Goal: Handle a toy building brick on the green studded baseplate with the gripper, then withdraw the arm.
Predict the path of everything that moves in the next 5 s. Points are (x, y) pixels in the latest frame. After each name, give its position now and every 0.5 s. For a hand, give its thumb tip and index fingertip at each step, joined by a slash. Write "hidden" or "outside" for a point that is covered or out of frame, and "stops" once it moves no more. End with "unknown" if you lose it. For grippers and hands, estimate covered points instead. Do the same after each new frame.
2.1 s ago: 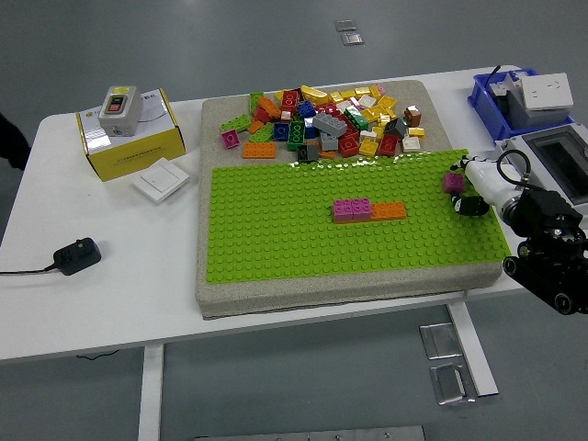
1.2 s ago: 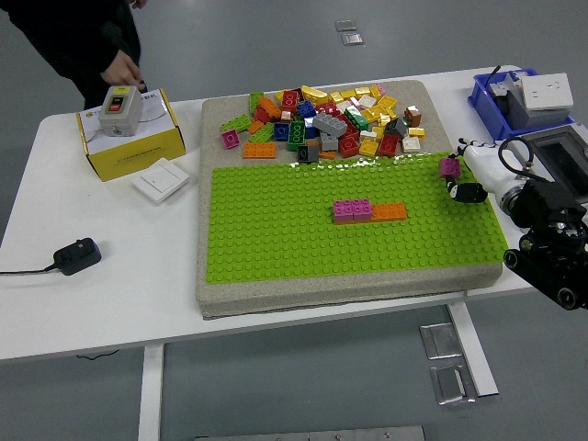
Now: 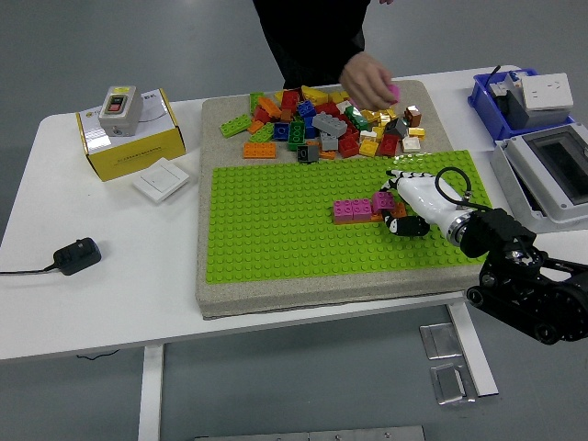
pink square brick: (390, 93) hidden (456, 185) stops
white and black robot hand: (384, 211)/(380, 191) (379, 214)/(377, 194) (379, 216)/(378, 196) (379, 216)/(378, 196) (378, 217)/(376, 196) (378, 216)/(376, 195) (379, 214)/(375, 193) (379, 215)/(373, 190) (378, 216)/(372, 190) (379, 212)/(373, 185) (380, 207)/(376, 180)
human hand on the left: (396, 85)/(395, 100) (462, 177)/(471, 187) (369, 11)/(363, 28) (129, 1)/(119, 5) outside outside outside outside outside outside outside
human hand on the right: (381, 2)/(389, 3) outside (381, 18)/(378, 21) (311, 33)/(318, 39) (102, 40)/(110, 52) outside outside outside outside outside outside

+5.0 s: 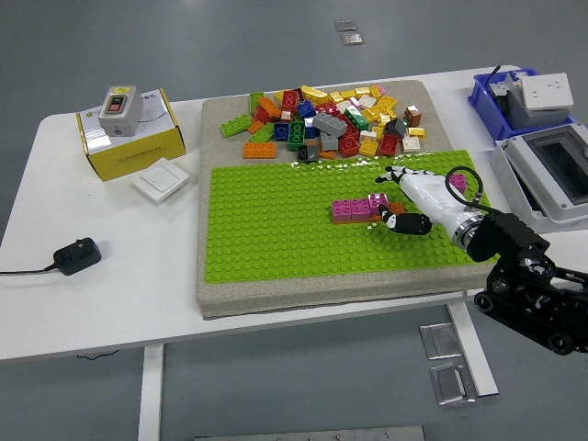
white and black robot hand: (380, 207)/(376, 180) (379, 211)/(375, 186) (377, 222)/(373, 197) (378, 228)/(375, 201) (376, 232)/(373, 204) (378, 220)/(378, 190) (390, 179)/(395, 149) (457, 186)/(465, 143) (444, 203)/(454, 153) (443, 197)/(454, 152) (444, 196)/(452, 157)

